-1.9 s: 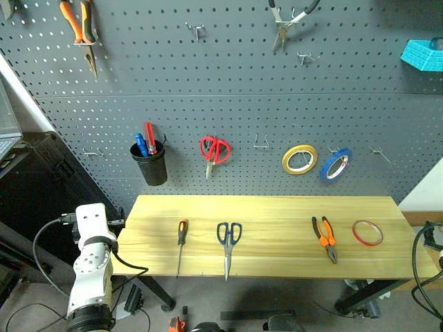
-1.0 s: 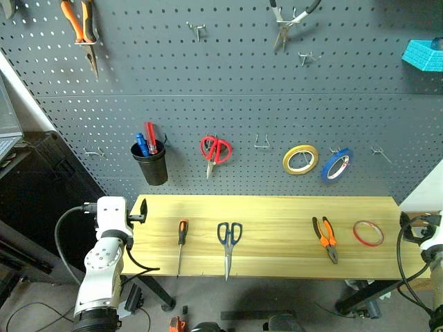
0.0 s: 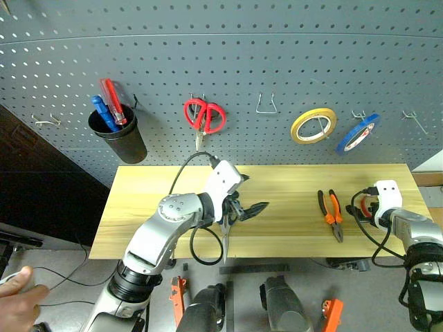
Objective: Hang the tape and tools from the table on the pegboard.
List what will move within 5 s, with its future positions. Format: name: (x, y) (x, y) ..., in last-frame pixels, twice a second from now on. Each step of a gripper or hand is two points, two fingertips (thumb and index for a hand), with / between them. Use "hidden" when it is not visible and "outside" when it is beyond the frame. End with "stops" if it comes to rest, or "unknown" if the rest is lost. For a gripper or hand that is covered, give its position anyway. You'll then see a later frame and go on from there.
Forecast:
red tape roll: (374, 207) (373, 208) (375, 199) (402, 148) (418, 121) (406, 117) (394, 118) (391, 117) (388, 116) stops
orange and black pliers: (332, 214) (332, 215) (333, 215) (328, 209) (325, 206) (324, 205) (323, 205) (323, 205) (322, 204) (321, 205) (303, 178)
blue-handled scissors: (226, 223) (227, 222) (227, 222) (222, 220) (219, 221) (219, 221) stops
left gripper: (249, 177)/(269, 203) (265, 179)/(284, 208) (274, 175)/(290, 208) (285, 157)/(302, 191) (285, 149)/(304, 183) (266, 152)/(284, 183) (248, 167)/(259, 198) (243, 174)/(252, 207) (242, 176)/(251, 209) (239, 177)/(248, 209) (210, 173)/(224, 203)
right gripper: (347, 206)/(374, 201) (352, 210)/(370, 206) (362, 203)/(368, 201) (378, 157)/(383, 155) (393, 127)/(399, 126) (364, 151)/(391, 149) (318, 193)/(348, 189) (309, 206)/(330, 202) (316, 206)/(327, 203) (317, 206)/(326, 204) (299, 185)/(308, 182)
human hand: (28, 268)/(47, 289) (41, 267)/(50, 291) (18, 302)/(8, 325) outside outside outside outside outside outside outside outside

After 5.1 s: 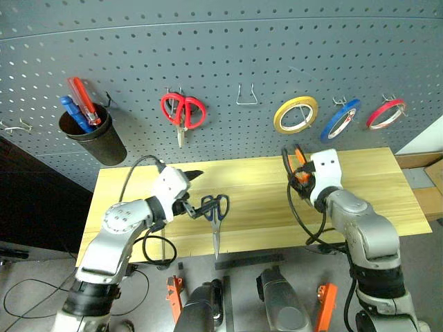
red tape roll: (386, 114) (383, 115) (381, 114) (382, 116) (385, 116) (391, 118) (395, 120) (396, 121) (395, 123) (399, 124) (401, 124)
orange and black pliers: (299, 172) (256, 78) (232, 39) (243, 69) (251, 80) (259, 83) (262, 83) (264, 84) (267, 84) stops
blue-handled scissors: (215, 220) (215, 220) (215, 218) (216, 216) (217, 216) (219, 216) (220, 216) (218, 214) (213, 207) (203, 193) (201, 150)
orange and black screwdriver: (162, 219) (161, 219) (161, 218) (163, 216) (163, 216) hidden (169, 214) (169, 213) (171, 212) hidden (170, 212)
left gripper: (204, 172)/(219, 201) (177, 152)/(204, 173) (171, 143)/(203, 161) (175, 143)/(206, 160) (178, 162)/(208, 177) (190, 200)/(216, 210) (209, 216)/(226, 221) (212, 218)/(222, 219) (208, 214)/(213, 215) (199, 206)/(204, 208) (198, 165)/(202, 169)
right gripper: (294, 180)/(304, 177) (246, 92)/(260, 90) (221, 54)/(237, 52) (232, 85)/(252, 81) (236, 125)/(264, 115) (242, 187)/(265, 166) (244, 214)/(259, 187) (246, 214)/(261, 187) (247, 210)/(263, 184) (249, 192)/(267, 163) (251, 181)/(269, 146)

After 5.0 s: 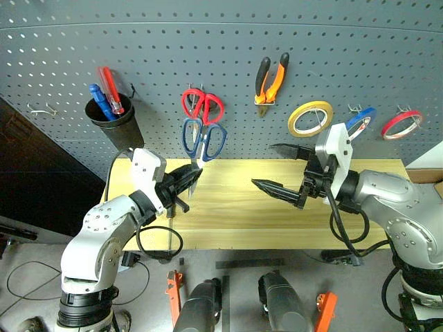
blue-handled scissors: (201, 150) (200, 118) (200, 123) (202, 121) (199, 122) (201, 121) (204, 121) (204, 120) (204, 120) (205, 120) (210, 120)
orange and black screwdriver: (170, 212) (170, 212) (170, 212) (170, 212) (170, 212) (158, 166) (147, 119) (131, 73) hidden hidden hidden
left gripper: (198, 165)/(202, 169) (200, 138)/(204, 142) (196, 147)/(201, 151) (176, 181)/(188, 185) (163, 206)/(177, 210) (153, 160)/(165, 163) (143, 115)/(153, 116) (125, 68)/(137, 67) (95, 59)/(123, 56) (65, 50)/(109, 45) (58, 23)/(118, 30)
right gripper: (251, 181)/(269, 146) (255, 175)/(274, 142) (252, 174)/(273, 142) (241, 190)/(262, 165) (229, 206)/(250, 184) (232, 188)/(252, 158) (235, 169)/(254, 133) (240, 155)/(257, 114) (242, 151)/(260, 110) (245, 147)/(263, 106) (260, 154)/(280, 115)

